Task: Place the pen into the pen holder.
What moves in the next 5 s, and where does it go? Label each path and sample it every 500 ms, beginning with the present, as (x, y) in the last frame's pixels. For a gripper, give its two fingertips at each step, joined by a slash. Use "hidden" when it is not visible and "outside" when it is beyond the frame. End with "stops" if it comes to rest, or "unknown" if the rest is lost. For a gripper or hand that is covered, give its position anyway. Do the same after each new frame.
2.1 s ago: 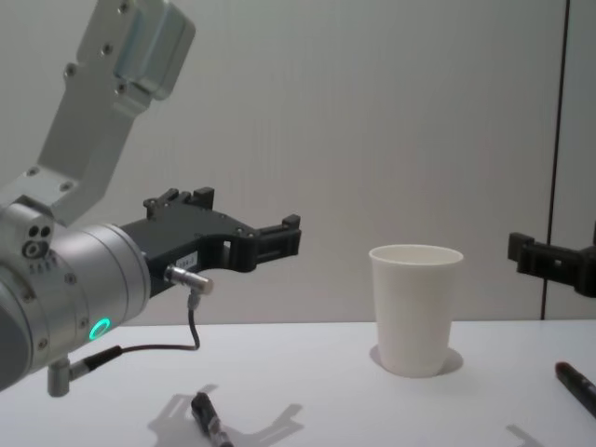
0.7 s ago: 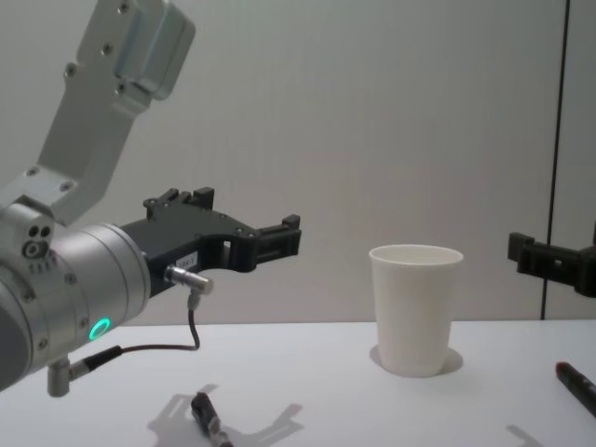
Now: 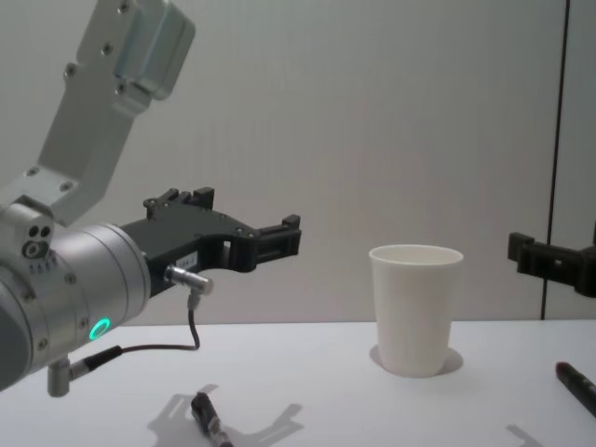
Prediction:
right gripper: (517, 250)/(594, 235) (517, 250)/(594, 235) (517, 250)/(594, 235) (517, 250)/(594, 235) (517, 250)/(594, 235) (517, 250)/(594, 235) (517, 250)/(594, 235) (517, 250)/(594, 235) (519, 254)/(594, 239) (523, 265)/(594, 251) (554, 273)/(594, 260)

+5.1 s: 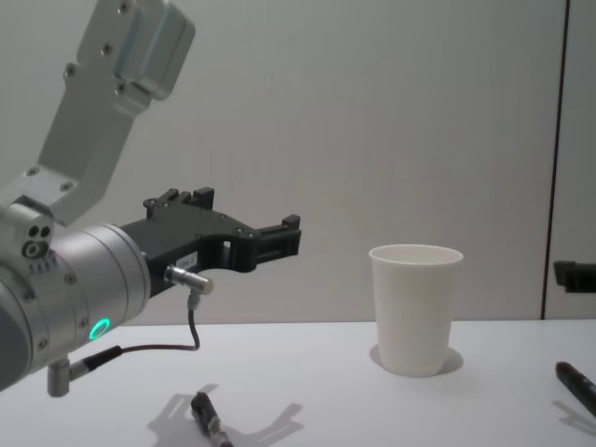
right gripper: (562, 275)/(594, 262) (587, 305)/(594, 292) (564, 337)/(594, 324) (547, 365)/(594, 351) (539, 386)/(594, 372) (542, 389)/(594, 375) (544, 392)/(594, 379) (547, 395)/(594, 382) (551, 394)/(592, 384) (556, 393)/(586, 385) (561, 393)/(583, 386)

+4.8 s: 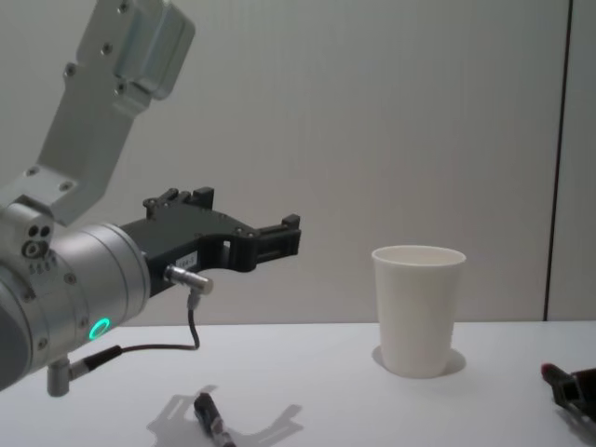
black marker with red ends: (586, 401) (585, 401) (584, 401) (588, 384) (594, 363) (575, 276) (556, 188) (522, 100) (421, 47) (379, 74) (377, 113)
right gripper: (560, 393)/(583, 386) (562, 393)/(583, 386) (565, 393)/(582, 386) (572, 377)/(588, 370) (581, 357)/(594, 350) (557, 265)/(573, 258) (533, 174)/(549, 167) (495, 82)/(512, 75) (397, 33)/(413, 26) (357, 58)/(373, 50) (354, 98)/(371, 91)

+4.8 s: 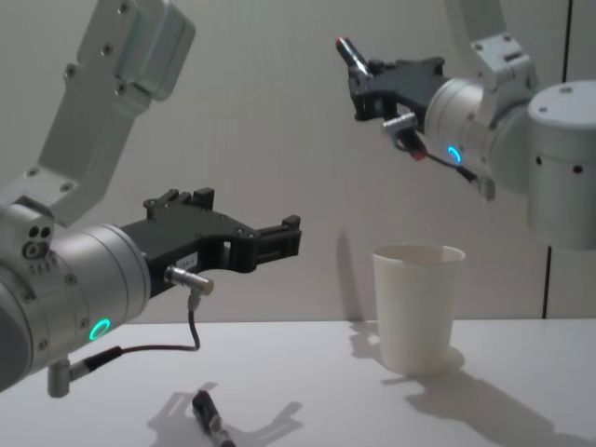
black marker with red ends: (380, 99) (372, 134) (371, 159) (384, 179) (402, 232) (413, 264) (419, 280) stops
right gripper: (357, 84)/(373, 76) (350, 120)/(366, 112) (348, 145)/(365, 136) (361, 165)/(378, 157) (363, 178)/(391, 166) (353, 187)/(406, 165) (355, 179)/(423, 151) (394, 168)/(462, 140) (464, 187)/(531, 157) (516, 206)/(582, 171) (534, 211)/(594, 175)

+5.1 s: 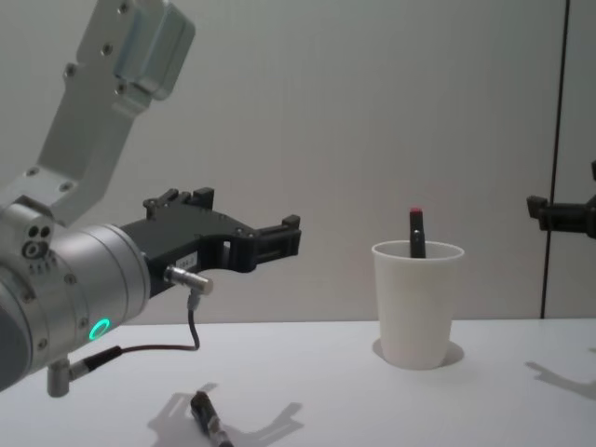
left gripper: (205, 204)/(292, 233) (205, 204)/(292, 233) (205, 204)/(292, 233) (203, 224)/(291, 253) (201, 245)/(289, 273) (198, 265)/(287, 293) (193, 303)/(284, 328) (188, 341)/(281, 362) (183, 374)/(278, 394) (178, 399)/(273, 421) (174, 418)/(269, 442)

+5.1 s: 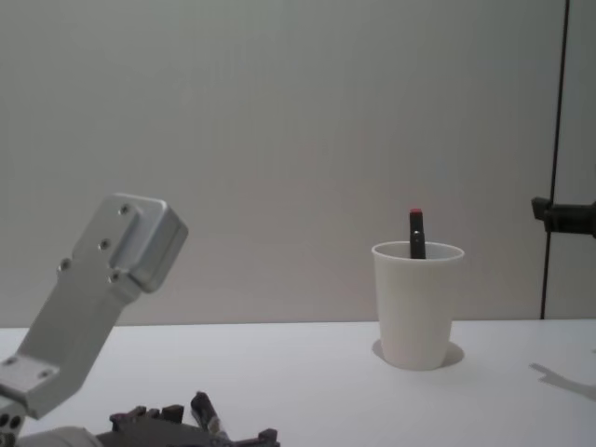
black pen with silver band: (221, 439) (221, 439) (208, 437) (212, 436) (216, 434) (221, 433) (221, 433) (217, 428) (211, 419) (221, 395) (230, 362)
left gripper: (174, 420)/(269, 444) (171, 424)/(265, 445) (187, 429)/(249, 443) (193, 431)/(241, 443) (198, 433)/(233, 443) (204, 435)/(224, 442) (204, 435)/(224, 442) (200, 430)/(221, 437) (194, 421)/(215, 429) (207, 396)/(228, 404) (219, 361)/(241, 370)

